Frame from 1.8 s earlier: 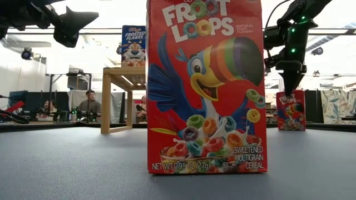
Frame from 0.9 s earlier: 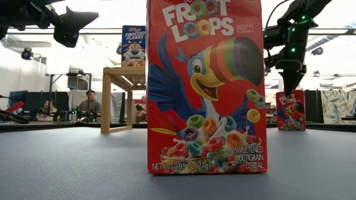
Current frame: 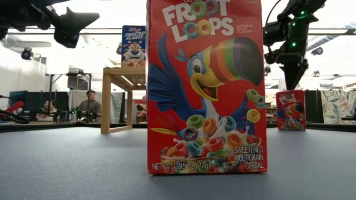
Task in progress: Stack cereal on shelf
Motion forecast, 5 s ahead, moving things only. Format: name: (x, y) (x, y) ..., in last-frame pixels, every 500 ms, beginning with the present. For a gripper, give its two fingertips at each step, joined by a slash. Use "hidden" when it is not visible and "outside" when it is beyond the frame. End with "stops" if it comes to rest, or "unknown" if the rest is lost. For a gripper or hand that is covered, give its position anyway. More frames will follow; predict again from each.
red Froot Loops cereal box: (291, 110) (291, 110) (292, 110) (292, 110) (292, 110) (292, 109) (292, 107) (290, 98) (282, 57) (271, 13) hidden
robot's right gripper: (286, 87)/(289, 86) (285, 91)/(288, 91) (282, 88)/(285, 87) (282, 83)/(285, 83) (281, 90)/(286, 88) (286, 98)/(289, 96) (287, 98)/(289, 97) (287, 90)/(289, 89) (276, 45)/(276, 50) (268, 3)/(265, 11) outside

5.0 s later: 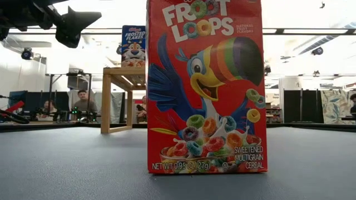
robot's left gripper: (100, 12)/outside (100, 13)/outside (100, 14)/outside (100, 14)/outside (100, 15)/outside (100, 18)/outside (100, 18)/outside (105, 8)/outside (121, 2)/outside outside outside
robot's right gripper: outside (187, 23)/(187, 26) (187, 47)/(187, 48) (186, 52)/(186, 53) (184, 50)/(184, 51) (188, 37)/(189, 38) outside outside outside/(226, 4) outside/(225, 5) outside

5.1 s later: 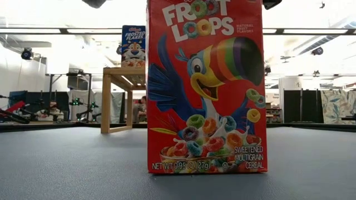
robot's right gripper: outside/(232, 1) outside/(228, 1) outside outside outside outside outside outside outside/(224, 4) stops

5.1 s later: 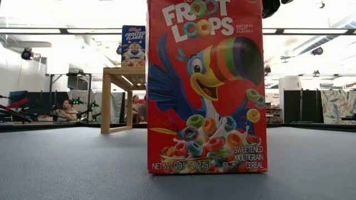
red Froot Loops cereal box: hidden hidden (47, 22) (113, 2) (132, 0) (136, 1) (133, 2) (133, 2) (138, 1) (141, 0) hidden
robot's right gripper: outside/(225, 6) outside/(224, 5) outside outside outside outside outside outside outside outside (175, 2)/(176, 6)

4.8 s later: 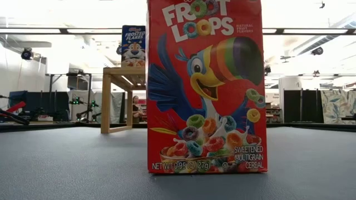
robot's right gripper: outside (175, 20)/(176, 23) (178, 33)/(179, 36) (179, 36)/(180, 38) (180, 39)/(181, 41) (180, 40)/(181, 42) (180, 39)/(181, 41) (177, 34)/(178, 36) (175, 39)/(177, 41) (178, 34)/(179, 36) (179, 29)/(180, 31)

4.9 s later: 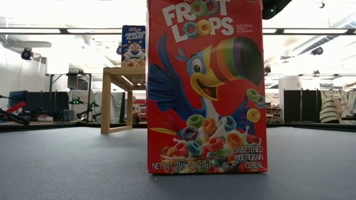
robot's right gripper: (178, 31)/(179, 33) (180, 22)/(181, 25) (178, 26)/(178, 29) (176, 39)/(177, 41) (176, 39)/(176, 41) (177, 43)/(178, 45) (177, 42)/(178, 45) (178, 38)/(180, 41) (178, 34)/(180, 38) (178, 25)/(179, 30) (175, 28)/(177, 33)

